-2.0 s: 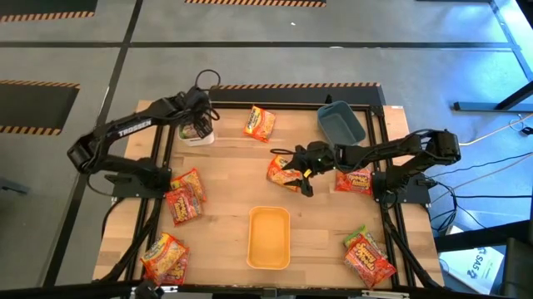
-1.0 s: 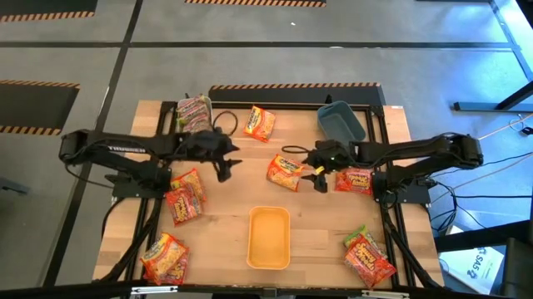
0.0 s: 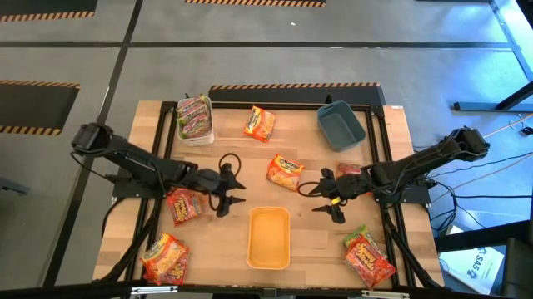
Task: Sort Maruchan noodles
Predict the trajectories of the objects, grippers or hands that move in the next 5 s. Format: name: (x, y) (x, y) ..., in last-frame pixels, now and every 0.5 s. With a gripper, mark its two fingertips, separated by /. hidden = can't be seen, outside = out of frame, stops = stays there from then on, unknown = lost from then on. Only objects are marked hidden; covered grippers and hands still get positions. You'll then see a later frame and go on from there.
green noodle packet: (362, 246) (362, 246) (362, 246) (358, 248) (345, 246) (344, 246) (345, 247) (340, 248) (329, 231) (318, 214) (309, 201)
red noodle packet: (369, 262) (369, 262) (369, 262) (367, 263) (351, 265) (346, 266) (346, 267) (325, 275) stops
robot's left gripper: (246, 189)/(246, 200) (246, 192)/(246, 204) (247, 189)/(247, 201) (247, 191)/(248, 203) (249, 190)/(250, 202) (251, 194)/(252, 206) (252, 194)/(253, 206) (253, 194)/(254, 205) (253, 194)/(254, 205) (254, 194)/(255, 205) (260, 190)/(261, 202)
robot's right gripper: (312, 210)/(310, 195) (319, 222)/(316, 209) (345, 254)/(350, 246) (366, 260)/(376, 252) (334, 248)/(340, 239) (356, 269)/(364, 260) (359, 273)/(368, 265) (335, 258)/(340, 247) (342, 255)/(349, 243) (317, 224)/(321, 210) (315, 205)/(320, 191)

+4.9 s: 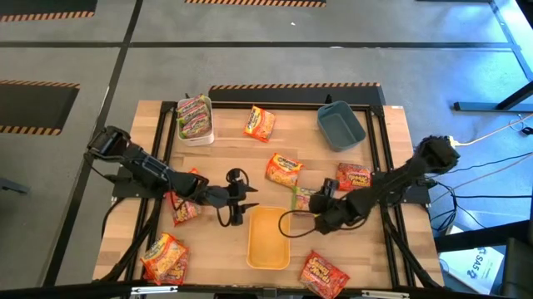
green noodle packet: (309, 201) (310, 201) (312, 202) (312, 202) (311, 200) (308, 197) (307, 200) (308, 198) (308, 195) (308, 193) (307, 190)
robot's left gripper: (258, 191)/(259, 203) (276, 186)/(277, 198) (302, 175)/(304, 189) (310, 177)/(311, 190) (307, 179)/(308, 192) (302, 179)/(305, 191) (302, 188)/(303, 196) (305, 192)/(305, 193) (306, 190)/(306, 190) (307, 185)/(307, 185) (306, 184)/(306, 184)
robot's right gripper: (312, 209)/(316, 195) (321, 212)/(325, 199) (320, 216)/(323, 202) (324, 218)/(325, 204) (325, 212)/(327, 198) (322, 210)/(324, 197) (320, 210)/(322, 196) (320, 210)/(322, 197) (324, 214)/(326, 200) (331, 201)/(335, 188) (327, 200)/(331, 188)

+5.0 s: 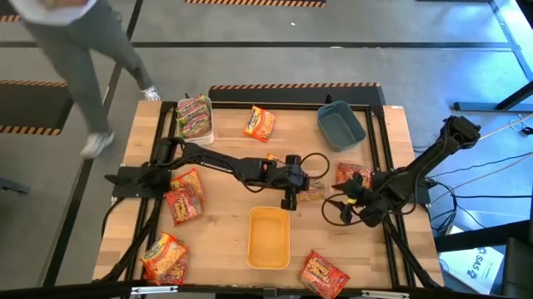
green noodle packet: (307, 190) (310, 192) (313, 192) (313, 190) (301, 174) (289, 158) (278, 146) (275, 151) (274, 154) (265, 152) (218, 138)
robot's left gripper: (306, 184)/(306, 184) (309, 187)/(309, 187) (311, 189)/(311, 189) (312, 188)/(312, 189) (285, 180)/(284, 190) (266, 163)/(265, 174) (264, 136)/(266, 147) (270, 142)/(273, 156) (272, 150)/(273, 161) (270, 153)/(271, 159) (240, 137)/(242, 144)
robot's right gripper: (327, 200)/(331, 188) (321, 198)/(326, 186) (315, 199)/(317, 186) (315, 195)/(316, 189) (311, 189)/(312, 183) (296, 166)/(297, 160) (278, 154)/(279, 147) (276, 157)/(277, 151) (275, 161)/(275, 154) (276, 162)/(276, 146) (290, 156)/(292, 140)

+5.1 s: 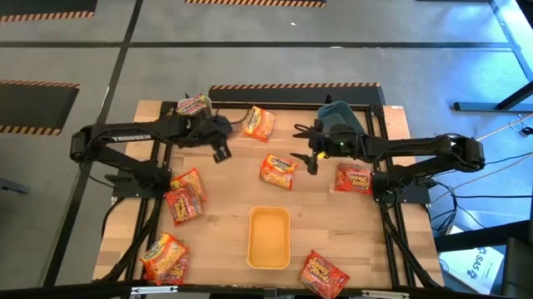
green noodle packet: (206, 135) (192, 130) (191, 129) (191, 129) (192, 131) (195, 132) stops
robot's left gripper: (224, 130)/(226, 136) (202, 124)/(205, 130) (200, 123)/(203, 128) (199, 124)/(202, 130) (195, 134)/(199, 139) (198, 125)/(203, 134) (206, 118)/(212, 127) (245, 140)/(249, 150) (266, 145)/(270, 156) (274, 147)/(278, 157) (276, 159)/(277, 166)
robot's right gripper: (290, 153)/(293, 137) (290, 153)/(293, 137) (290, 153)/(293, 137) (290, 153)/(293, 138) (290, 153)/(293, 137) (290, 154)/(293, 138) (291, 158)/(293, 142) (291, 163)/(293, 147) (300, 179)/(301, 164) stops

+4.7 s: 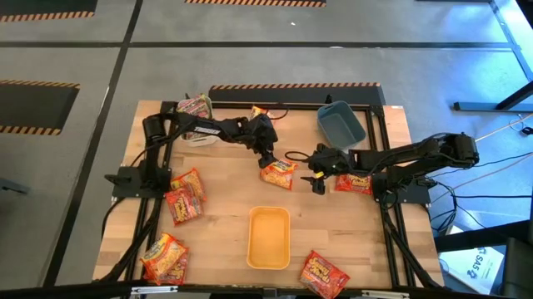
orange noodle packet: (278, 171) (278, 172) (279, 172) (279, 174) (280, 175) (281, 174) (280, 174) (280, 175) (279, 174) (276, 177) (268, 195)
robot's left gripper: (274, 152)/(277, 162) (275, 160)/(276, 166) (276, 164)/(276, 164) (276, 166)/(276, 166) (277, 168)/(277, 168) (279, 171)/(279, 171) (280, 174)/(280, 174) (281, 173)/(281, 173) (281, 172)/(282, 176) (256, 168)/(257, 174) (243, 189)/(244, 195)
robot's right gripper: (300, 178)/(303, 163) (300, 178)/(302, 163) (300, 178)/(302, 163) (301, 177)/(303, 163) (302, 175)/(305, 160) (293, 177)/(295, 162) (281, 179)/(282, 164) (277, 183)/(278, 170) (277, 178)/(277, 174) (278, 175)/(278, 172) (271, 198)/(271, 194)

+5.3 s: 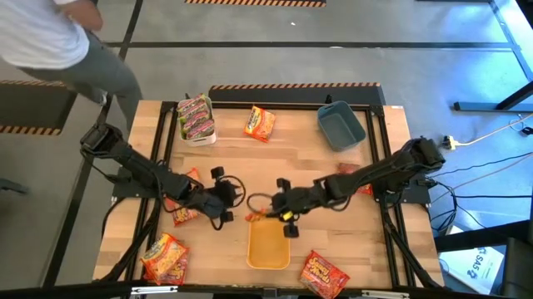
orange noodle packet: (261, 214) (266, 216) (268, 217) (269, 215) (270, 215) (273, 215) (272, 215) hidden hidden (281, 213) (281, 213)
yellow tray: (269, 238) (270, 238) (271, 237) (272, 236) (275, 233) (278, 232) (279, 232) stops
robot's right gripper: (266, 217)/(266, 213) (268, 217)/(268, 213) (272, 218)/(272, 213) (276, 215)/(276, 211) (272, 217)/(272, 213) (277, 216)/(277, 212) (273, 216)/(273, 212) (278, 214)/(278, 210) (280, 217)/(280, 212) (282, 216)/(283, 212) (288, 215)/(289, 211)

